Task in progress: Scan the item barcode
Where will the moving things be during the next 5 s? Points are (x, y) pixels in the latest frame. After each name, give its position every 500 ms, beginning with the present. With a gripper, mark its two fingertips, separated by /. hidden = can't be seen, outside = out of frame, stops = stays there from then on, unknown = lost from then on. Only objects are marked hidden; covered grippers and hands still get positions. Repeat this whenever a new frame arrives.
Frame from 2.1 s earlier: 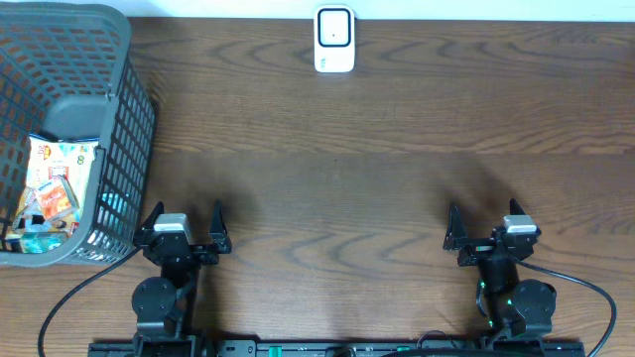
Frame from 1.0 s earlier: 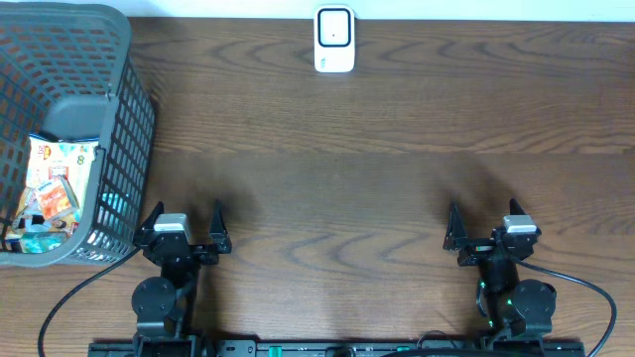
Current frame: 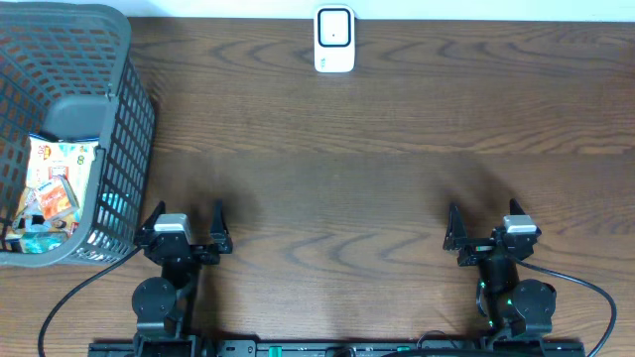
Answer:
robot's left gripper: (164, 202)/(217, 200) (189, 185)/(243, 210) (127, 153)/(196, 158) (107, 107)/(176, 100) (1, 99)/(62, 62) outside (11, 157)/(58, 128) (42, 173)/(89, 156) (57, 163)/(106, 152) (53, 174)/(102, 165) (69, 180)/(71, 180)

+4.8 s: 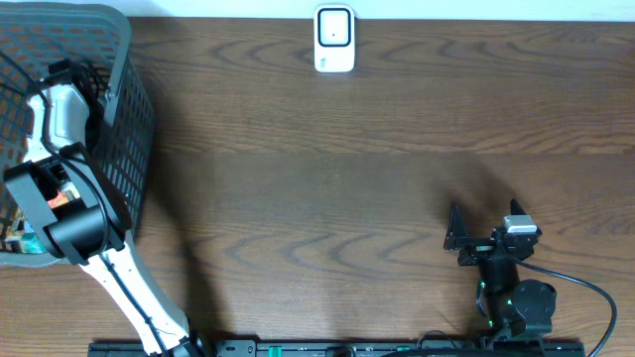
large yellow and white printed bag: (53, 186) (46, 174) (32, 149) (45, 107) (94, 141) (147, 199) (199, 258) (220, 282) stops
small orange packet: (56, 198) (56, 207) (56, 224) (51, 234) stops
robot's left gripper: (53, 179)/(85, 173) (65, 173)/(67, 172) outside outside (23, 15)/(25, 13) (241, 52)/(243, 52) (188, 164)/(230, 157) (196, 213)/(248, 208) (212, 239)/(263, 239) (210, 261)/(258, 265) (208, 266)/(256, 269)

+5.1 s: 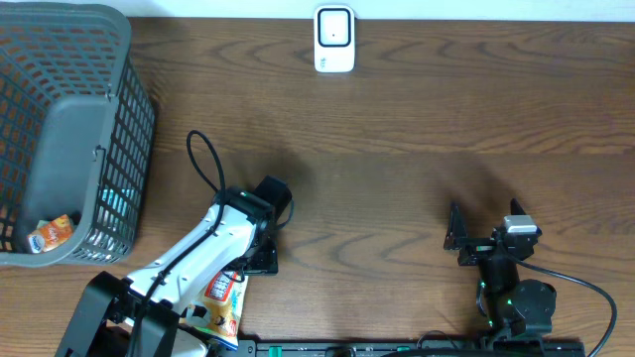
large yellow and white printed bag: (220, 282) (220, 282) (236, 279) (269, 269) (293, 255) (305, 248) (305, 247) (306, 246) (328, 190) (320, 131) (345, 122)
robot's left gripper: (208, 266)/(256, 269) (218, 274)/(265, 275) (242, 275)/(260, 273) (296, 254)/(297, 253) (335, 192)/(336, 192) (268, 234)/(304, 219) (249, 241)/(292, 228) (274, 233)/(298, 224) (311, 167)/(312, 166) (290, 109)/(291, 107) (322, 112)/(324, 104)

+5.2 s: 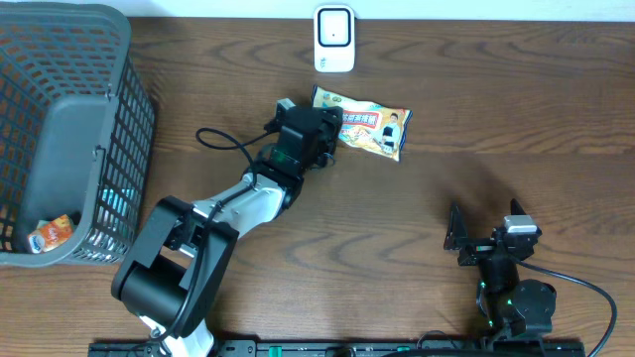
robot's left gripper: (335, 119)/(339, 107) (345, 102)/(355, 95) (255, 108)/(304, 99) (140, 84)/(198, 68) outside/(33, 109) outside/(27, 172) (21, 235)/(48, 191) (48, 247)/(74, 209) (59, 243)/(71, 227) (41, 219)/(46, 209) (3, 129)/(4, 124)

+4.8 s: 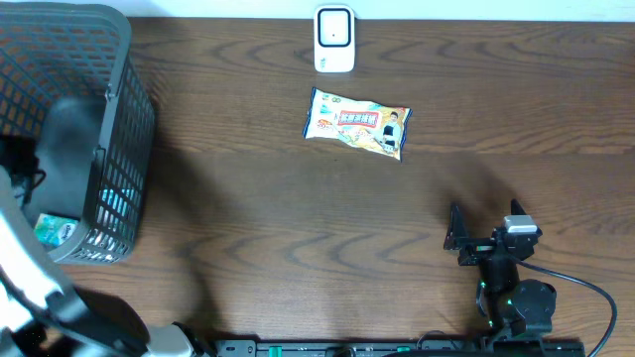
large yellow and white printed bag: (358, 123) (358, 123) (358, 123) (358, 123) (358, 123) (391, 119) (407, 117) stops
small orange packet: hidden (48, 59) (217, 63) hidden hidden hidden hidden hidden hidden hidden hidden
robot's left gripper: (22, 180)/(24, 176) (33, 74)/(35, 69) (248, 65)/(252, 64) (257, 94)/(262, 94) (296, 117)/(300, 118) (335, 135)/(339, 137) (346, 132)/(350, 134) (325, 120)/(329, 120) (342, 120)/(346, 120) (321, 121)/(336, 122) (312, 111)/(339, 112)

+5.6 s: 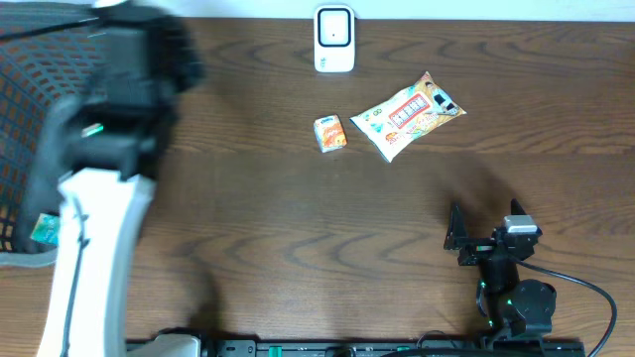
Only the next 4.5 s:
small green packet: (55, 230) (55, 230) (55, 230) (55, 230) (55, 230) (51, 219) (77, 192) (154, 168) (231, 143) (278, 129)
robot's left gripper: (125, 64)/(170, 43) outside/(13, 117) (17, 211)/(45, 178) (49, 228)/(76, 203) (47, 235)/(67, 215) (61, 226)/(62, 224) outside/(0, 144) (108, 72)/(110, 70) (263, 89)/(266, 88) (284, 124)/(297, 124)

